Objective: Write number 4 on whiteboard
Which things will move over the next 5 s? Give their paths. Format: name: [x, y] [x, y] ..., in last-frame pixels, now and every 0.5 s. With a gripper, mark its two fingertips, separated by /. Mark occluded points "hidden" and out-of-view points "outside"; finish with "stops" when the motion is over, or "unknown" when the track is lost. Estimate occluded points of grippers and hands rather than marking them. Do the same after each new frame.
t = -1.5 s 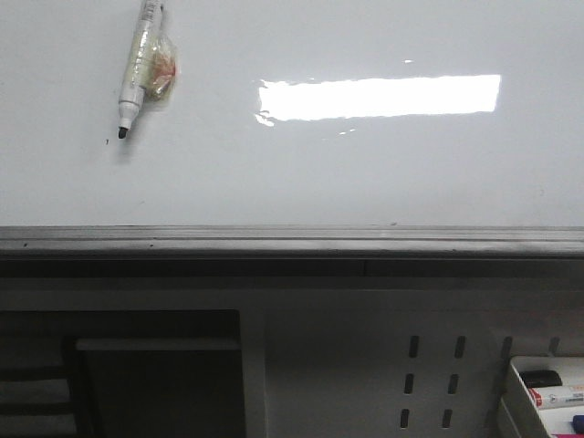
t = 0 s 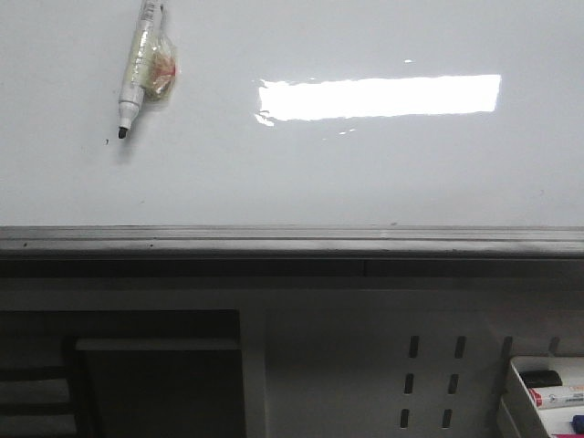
white marker with taped red magnet: [143, 58] [143, 58] [143, 58] [143, 58] [143, 58] [143, 58] [145, 57] [161, 51] [250, 67] [274, 69] [280, 67]
left gripper: outside outside outside outside [113, 24]/[68, 57] [150, 48]/[108, 73] [156, 68]/[127, 77] [164, 66]/[144, 69] [232, 109]/[210, 100] [254, 114]/[231, 104] [262, 108]/[238, 99]

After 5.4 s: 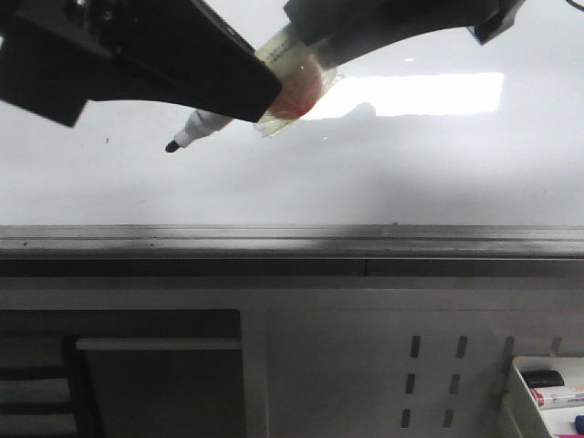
white marker with taped red magnet: [285, 66] [267, 64] [370, 4] [347, 2] [326, 23] [307, 57] [417, 57] [360, 13] [344, 138] [331, 77] [317, 16]
left gripper: [269, 103]/[245, 96] [276, 85]/[239, 80] outside outside outside outside outside outside outside outside outside
right gripper: [292, 18]/[321, 58] [279, 15]/[308, 55] outside outside outside [297, 53]/[315, 66] [420, 38]/[433, 51] outside [348, 118]/[363, 130] outside outside

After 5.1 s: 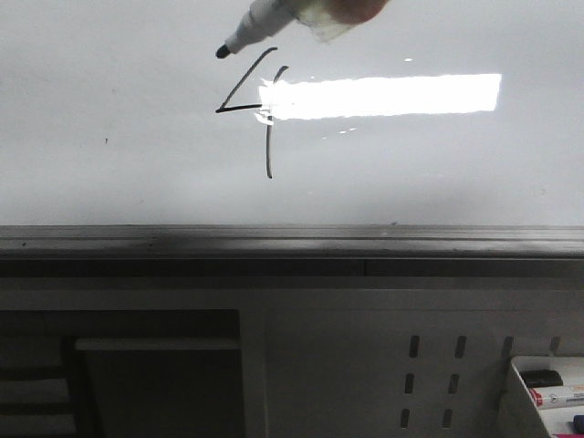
white marker with taped red magnet: [315, 4] [318, 5] [319, 6] [319, 7] [316, 8] [283, 8] [123, 3] [99, 19] [164, 33] [161, 36] [146, 47]
left gripper: outside [321, 7]/[291, 4] [319, 12]/[289, 9] [320, 15]/[290, 12] [320, 19]/[290, 14] [320, 22]/[290, 16] outside [117, 34]/[97, 38] [172, 49]/[151, 53] [172, 40]/[137, 44] [168, 4]/[78, 9]

